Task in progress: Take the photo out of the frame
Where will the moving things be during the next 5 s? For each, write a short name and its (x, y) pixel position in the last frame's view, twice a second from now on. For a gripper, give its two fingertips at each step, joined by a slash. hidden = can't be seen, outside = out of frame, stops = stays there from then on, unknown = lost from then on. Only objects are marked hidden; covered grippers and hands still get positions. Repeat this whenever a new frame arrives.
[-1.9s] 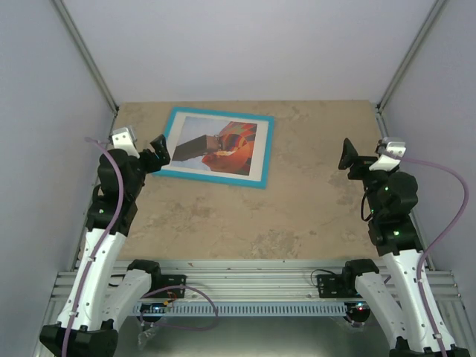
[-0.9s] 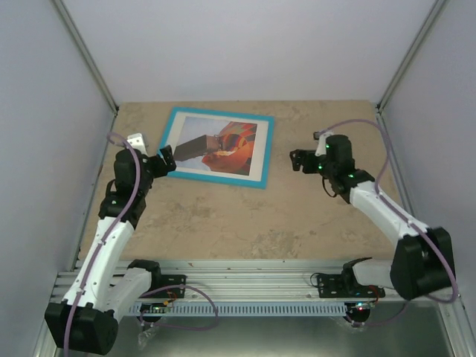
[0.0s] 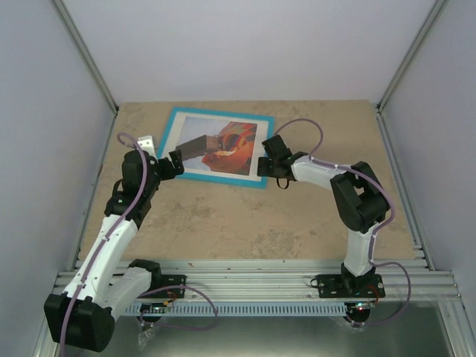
turquoise picture frame with photo: (216, 146) (219, 147) (231, 151) (258, 154) (257, 156) (253, 159) (252, 161) (251, 162) (249, 160) stops
robot's left gripper: (152, 156)/(180, 151) (156, 157)/(184, 152) (160, 159)/(187, 155) (168, 167)/(194, 163) (179, 170)/(203, 168) (189, 179)/(203, 178) (197, 178)/(201, 178) (193, 178)/(198, 178) (189, 174)/(194, 173) (187, 171)/(192, 171) (183, 171)/(189, 170)
robot's right gripper: (259, 168)/(275, 169) (264, 170)/(269, 171) (287, 175)/(292, 175) (313, 175)/(318, 175) (311, 174)/(316, 174) (305, 170)/(314, 169) (284, 171)/(298, 165) (254, 194)/(265, 177) (243, 208)/(248, 188) (244, 198)/(245, 183) (241, 182)/(242, 179)

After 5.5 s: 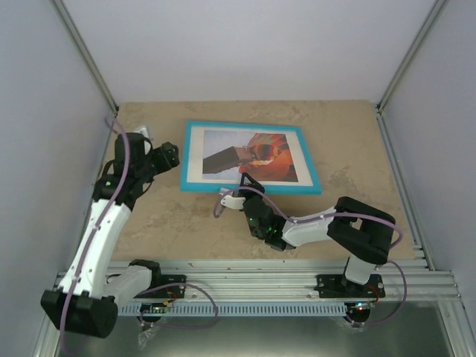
turquoise picture frame with photo: (249, 157) (250, 136) (252, 106) (292, 131) (279, 158) (269, 167) (267, 169) (266, 170) (266, 172) (265, 174) (264, 176)
robot's left gripper: (156, 157)/(177, 148) (132, 156)/(157, 143) (145, 160)/(166, 149) (165, 169)/(182, 156) (183, 187)/(193, 170) (195, 201)/(199, 181) (209, 198)/(211, 182) (215, 192)/(215, 188) (215, 193)/(216, 189) (215, 190)/(217, 187) (214, 199)/(217, 195)
robot's right gripper: (243, 177)/(244, 173) (254, 153)/(258, 149) (278, 139)/(284, 136) (299, 147)/(303, 149) (295, 163)/(297, 167) (288, 172)/(289, 176) (284, 172)/(285, 177) (283, 172)/(285, 184) (294, 171)/(305, 190) (304, 149)/(328, 156) (306, 156)/(328, 159)

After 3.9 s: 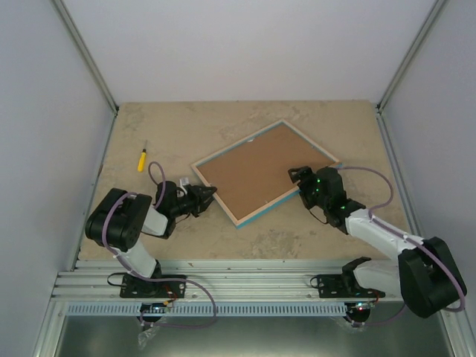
turquoise picture frame with photo: (266, 172) (265, 174) (264, 176) (263, 178) (261, 181) stops
yellow screwdriver: (143, 157) (143, 157) (143, 157) (143, 157) (143, 157) (143, 157) hidden (143, 157) (146, 156) (149, 159) (155, 158)
robot's left gripper: (216, 193)/(216, 189) (215, 189)/(217, 185) (214, 198)/(217, 194) (212, 199)/(215, 196) (203, 190)/(212, 184) (189, 190)/(205, 181) (159, 178)/(179, 169) (134, 160)/(154, 152) (139, 161)/(150, 157) (146, 161)/(150, 160) (155, 160)/(158, 157)
robot's right gripper: (290, 170)/(300, 190) (302, 150)/(325, 159) (306, 156)/(329, 159) (302, 163)/(323, 165) (302, 176)/(323, 181) (303, 188)/(324, 195) (308, 186)/(331, 191) (306, 184)/(329, 187) (306, 186)/(329, 188) (304, 186)/(327, 188) (289, 184)/(311, 182)

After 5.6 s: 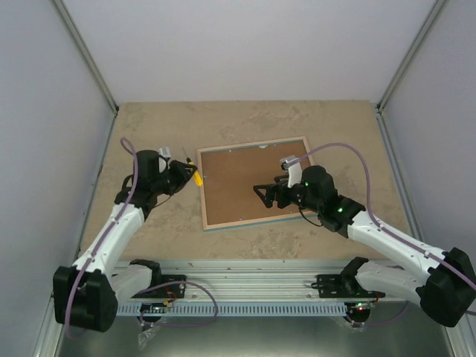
yellow screwdriver: (193, 170) (210, 173) (213, 172) (218, 170) (220, 170) (219, 172) (220, 173) (222, 175) (222, 175) (224, 175) (227, 175)
robot's left gripper: (194, 171)/(196, 168) (211, 172)/(212, 169) (221, 172)/(222, 169) (224, 171)/(225, 168) (220, 172)/(222, 165) (217, 169)/(218, 161) (218, 166)/(218, 164) (219, 167)/(219, 165) (220, 169)/(220, 167) stops
robot's right gripper: (254, 188)/(274, 179) (229, 193)/(247, 180) (221, 188)/(236, 178) (224, 181)/(231, 177) (226, 180)/(230, 178) (229, 184)/(233, 181) (230, 186)/(234, 183) (225, 186)/(230, 180) (226, 180)/(230, 176) stops

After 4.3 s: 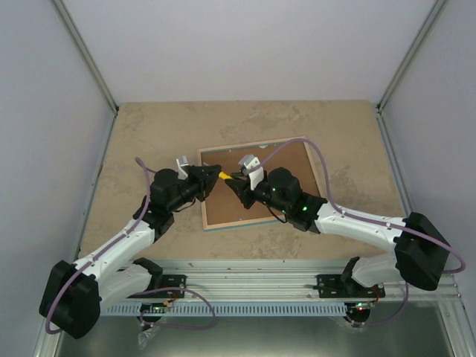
turquoise picture frame with photo: (260, 182) (260, 182) (260, 182) (260, 182) (260, 182) (260, 182) (260, 182) (263, 189) (266, 197) stops
yellow screwdriver: (222, 175) (226, 175) (229, 175) (233, 175) (239, 177) (244, 186) (245, 185) (240, 188) (236, 191) (227, 193) (224, 193)
robot's left gripper: (220, 169)/(220, 167) (221, 170)/(221, 168) (221, 172)/(221, 168) (204, 168)/(211, 156) (192, 175)/(211, 166) (191, 193)/(210, 187) (199, 194)/(209, 192) (207, 199)/(211, 199) (205, 205)/(210, 204) stops
robot's right gripper: (226, 180)/(231, 175) (225, 182)/(230, 177) (226, 181)/(230, 178) (235, 179)/(238, 176) (241, 181)/(244, 178) (246, 190)/(249, 186) (247, 189)/(250, 186) (244, 189)/(247, 186) (238, 195)/(241, 191) (229, 196)/(232, 192) (225, 195)/(228, 192)

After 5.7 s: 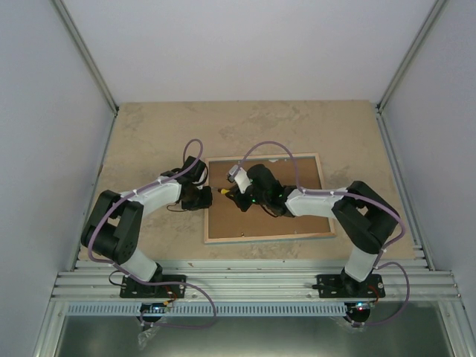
yellow screwdriver: (225, 192) (225, 192) (224, 193) (224, 192) (225, 191) (226, 191) (237, 179) (229, 185) (224, 190) stops
robot's right gripper: (227, 194)/(229, 191) (227, 195)/(230, 192) (226, 196)/(229, 192) (226, 194)/(229, 191) (227, 193)/(230, 191) (228, 192)/(232, 190) (238, 181)/(242, 180) (230, 189)/(234, 186) (225, 193)/(228, 191) (225, 195)/(228, 192) (226, 198)/(229, 195)

